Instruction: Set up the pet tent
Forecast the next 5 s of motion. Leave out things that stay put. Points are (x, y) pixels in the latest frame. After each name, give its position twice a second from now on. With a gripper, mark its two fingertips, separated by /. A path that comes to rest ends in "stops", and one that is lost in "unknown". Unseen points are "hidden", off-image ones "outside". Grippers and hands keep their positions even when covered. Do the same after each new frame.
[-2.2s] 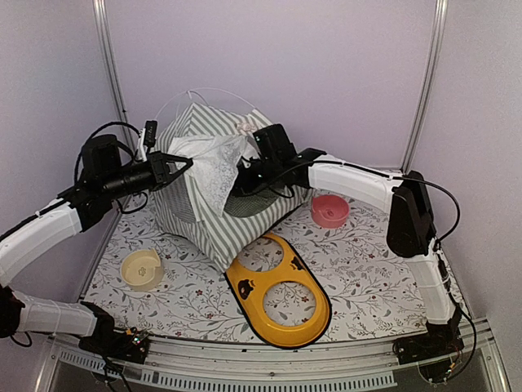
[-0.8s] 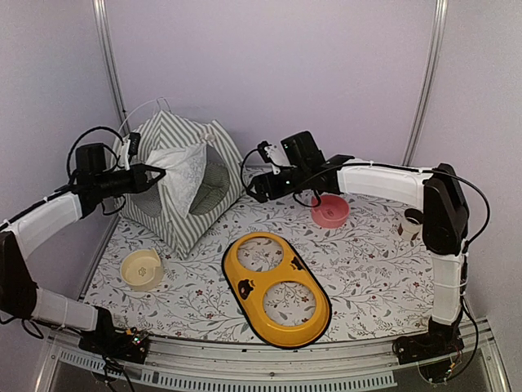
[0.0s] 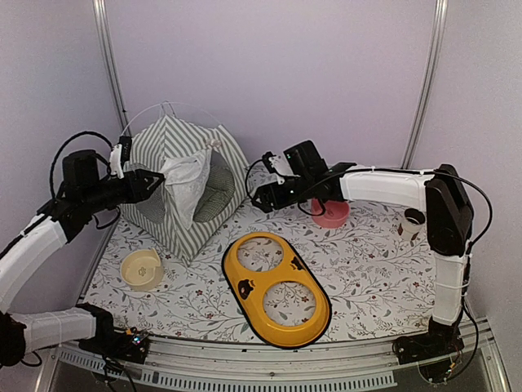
green striped pet tent: (184, 187) (184, 187) (184, 187) (184, 187) (185, 186) (193, 180) (200, 176) (199, 177) (198, 178) (198, 178) (184, 178)
robot's left gripper: (154, 179)/(164, 177) (158, 186)/(167, 184) (165, 192)/(178, 188) (168, 189)/(177, 187) (174, 185)/(174, 185) (176, 176)/(176, 176) (161, 172)/(161, 172) (148, 165)/(163, 165) (153, 177)/(165, 175) (177, 223)/(188, 219) (150, 212)/(160, 207)
robot's right gripper: (253, 203)/(275, 195) (227, 186)/(247, 179) (215, 204)/(234, 195) (213, 209)/(223, 205) (219, 195)/(219, 195) (226, 169)/(227, 169) (211, 202)/(211, 202) (207, 229)/(221, 222) (237, 208)/(252, 204) (255, 225)/(271, 221) (273, 211)/(289, 210)

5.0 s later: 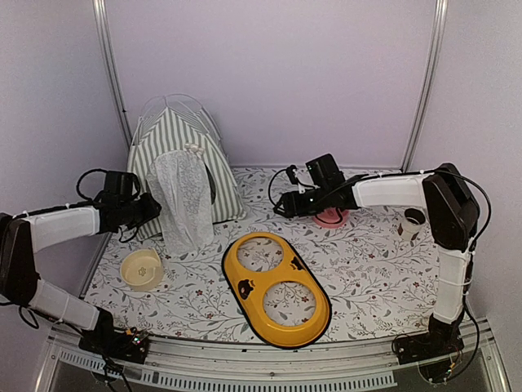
yellow double bowl holder: (277, 290) (277, 290) (278, 290) (288, 290) (292, 289) (293, 289) (292, 281) (291, 265) stops
robot's left gripper: (150, 212)/(160, 207) (147, 197)/(163, 190) (198, 222)/(216, 224) (217, 227)/(236, 230) (233, 228)/(251, 233) (241, 240)/(261, 248) (233, 249)/(253, 258) (231, 260)/(253, 268) (229, 254)/(254, 262) (206, 236)/(235, 238) (178, 236)/(207, 231)
robot's right gripper: (273, 211)/(289, 210) (283, 216)/(300, 215) (278, 276)/(300, 269) (304, 303)/(331, 297) (312, 295)/(341, 289) (330, 292)/(360, 292) (326, 273)/(354, 275) (316, 240)/(343, 240) (317, 220)/(344, 220) (303, 199)/(324, 196) (313, 212)/(324, 209)

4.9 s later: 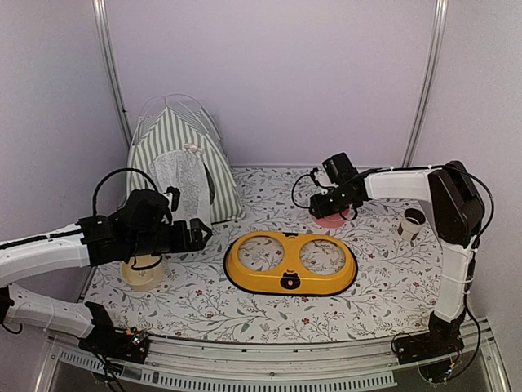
pink bowl: (329, 211) (333, 207) (337, 203) (336, 203) (335, 230) (328, 248) (324, 254) stops
robot's left gripper: (181, 237)/(211, 233) (165, 233)/(193, 226) (161, 234)/(190, 225) (154, 243)/(181, 232) (145, 251)/(171, 236) (143, 257)/(168, 241) (142, 258)/(166, 242) (142, 259)/(166, 242) (145, 265)/(164, 253) (149, 271)/(163, 265) (157, 271)/(161, 270)
robot's right gripper: (311, 211)/(324, 207) (317, 215)/(320, 214) (319, 210)/(321, 209) (318, 196)/(320, 195) (316, 234)/(319, 233) (308, 250)/(310, 248) (304, 256)/(307, 255) (294, 257)/(312, 250) (288, 232)/(310, 223) (291, 215)/(313, 208) (289, 185)/(311, 181)

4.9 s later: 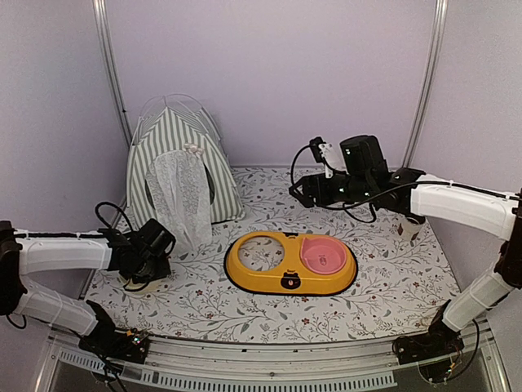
cream bowl: (141, 272) (141, 277) (150, 276) (172, 268) (204, 261) (238, 254) (256, 251) stops
robot's left gripper: (156, 272)/(162, 270) (157, 270)/(158, 270) (162, 266)/(163, 266) (191, 258)/(193, 258) (224, 255)/(225, 255) (268, 250)/(270, 251) (282, 251)/(283, 252) (281, 251)/(283, 251) (278, 252)/(279, 253) (272, 255)/(281, 259) (271, 236)/(291, 245)
robot's right gripper: (291, 191)/(312, 186) (284, 163)/(306, 160) (284, 158)/(306, 158) (285, 155)/(309, 156) (294, 153)/(318, 154) (315, 153)/(341, 155) (318, 154)/(345, 156) (318, 155)/(345, 156) (313, 161)/(340, 162) (310, 164)/(336, 165) (309, 170)/(336, 171)

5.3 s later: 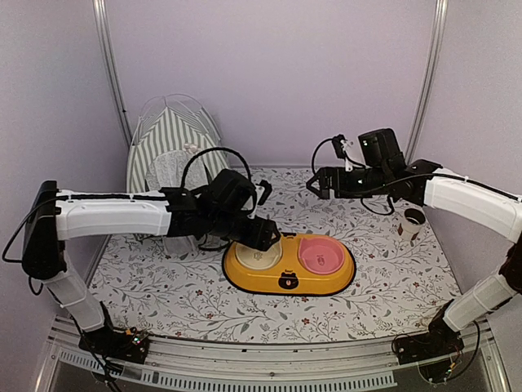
yellow double bowl holder: (289, 264) (289, 264) (289, 264) (289, 264) (298, 257) (313, 241) (324, 226) (327, 217) stops
pink bowl: (321, 255) (321, 255) (321, 255) (321, 255) (329, 248) (343, 233) (353, 217) (356, 206) stops
cream bowl: (259, 251) (259, 251) (259, 251) (259, 251) (268, 243) (286, 229) (300, 215) (305, 207) stops
robot's left gripper: (257, 229)/(278, 236) (223, 247)/(243, 250) (225, 269)/(241, 272) (228, 277)/(240, 279) (236, 270)/(249, 273) (263, 252)/(275, 254) (274, 240)/(287, 241) (281, 229)/(294, 230) (273, 215)/(289, 217) (231, 199)/(257, 200) (181, 222)/(208, 216)
robot's right gripper: (308, 185)/(334, 186) (320, 241)/(347, 243) (307, 296)/(335, 292) (296, 302)/(324, 301) (302, 288)/(330, 290) (324, 256)/(350, 263) (331, 240)/(355, 248) (333, 228)/(356, 236) (337, 215)/(361, 222) (350, 194)/(375, 199) (350, 189)/(375, 193)

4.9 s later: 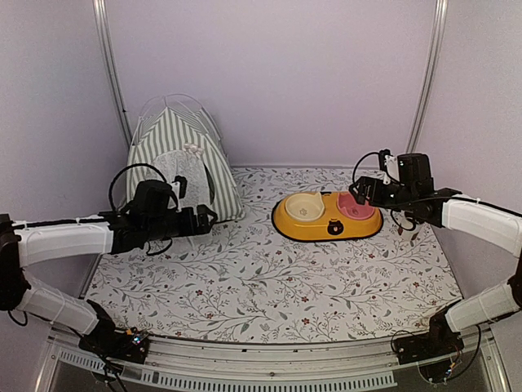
green striped pet tent: (184, 178) (184, 178) (180, 173) (178, 170) stops
robot's left gripper: (189, 220)/(216, 216) (141, 232)/(162, 217) (132, 218)/(151, 201) (124, 208)/(144, 192) (126, 213)/(149, 200) (132, 202)/(158, 195) (129, 204)/(157, 203) (116, 208)/(145, 207) (115, 204)/(144, 204) stops
robot's right gripper: (350, 188)/(376, 193) (350, 194)/(375, 199) (349, 195)/(374, 199) (349, 196)/(373, 199) (350, 189)/(375, 191) (391, 188)/(416, 193) (402, 209)/(428, 212) (403, 196)/(429, 199) (401, 199)/(427, 201) (400, 199)/(426, 201) (395, 201)/(421, 199)

